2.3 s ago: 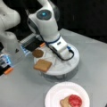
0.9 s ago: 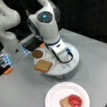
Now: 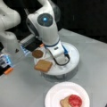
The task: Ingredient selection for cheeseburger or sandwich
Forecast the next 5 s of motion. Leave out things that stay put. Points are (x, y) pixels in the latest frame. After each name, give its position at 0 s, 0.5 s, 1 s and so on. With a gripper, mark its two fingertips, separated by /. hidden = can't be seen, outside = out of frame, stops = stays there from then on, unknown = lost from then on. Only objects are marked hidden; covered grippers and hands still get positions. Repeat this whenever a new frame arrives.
brown bread slice: (43, 66) (43, 65) (42, 64) stops
brown burger patty: (37, 54) (38, 53) (39, 52) (39, 51) hidden hidden hidden (39, 51) stops
robot gripper: (56, 53)/(60, 63) (54, 51)/(58, 60) (53, 48)/(56, 58) (50, 44)/(51, 54) (43, 49)/(35, 59) (38, 54)/(29, 66) (32, 59)/(22, 73) (29, 62)/(19, 77) (30, 61)/(22, 76) (34, 59)/(27, 74) (34, 60)/(29, 75)

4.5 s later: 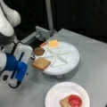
brown bread slice: (41, 64) (41, 64) (41, 64) (41, 64) (41, 64) (41, 64) (41, 64) (42, 64) (42, 63) (42, 64) (41, 68)
robot gripper: (34, 59)/(27, 74) (34, 60)/(29, 75) (35, 58)/(31, 74) (38, 58)/(34, 74) (38, 58)/(34, 73) (39, 58)/(35, 73) (39, 58)/(36, 71) (38, 60)/(36, 69) (38, 62)/(37, 66) (38, 62)/(37, 65) (37, 66)/(36, 69)

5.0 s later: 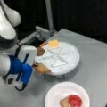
brown bread slice: (41, 68) (50, 81) (58, 93) (63, 98) (69, 96) (73, 97) (74, 98) (74, 99) (74, 101) (73, 101) (73, 101)
robot gripper: (37, 66)/(36, 69) (45, 78)/(43, 81) (52, 90)/(51, 94) (56, 96)/(55, 99) (63, 94)/(62, 98) (67, 96)/(66, 99) (68, 97)/(67, 100) (69, 98)/(68, 102) (68, 100)/(67, 103) (67, 100)/(66, 103) (66, 100)/(65, 103)

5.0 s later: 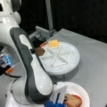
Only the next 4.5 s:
robot gripper: (66, 100)/(65, 103) (67, 97)/(65, 105) (68, 95)/(64, 105) (68, 93)/(64, 105) (67, 93)/(62, 105) (70, 88)/(62, 104) (67, 81)/(57, 95) (61, 72)/(50, 85) (55, 64)/(44, 75) (48, 55)/(37, 65)

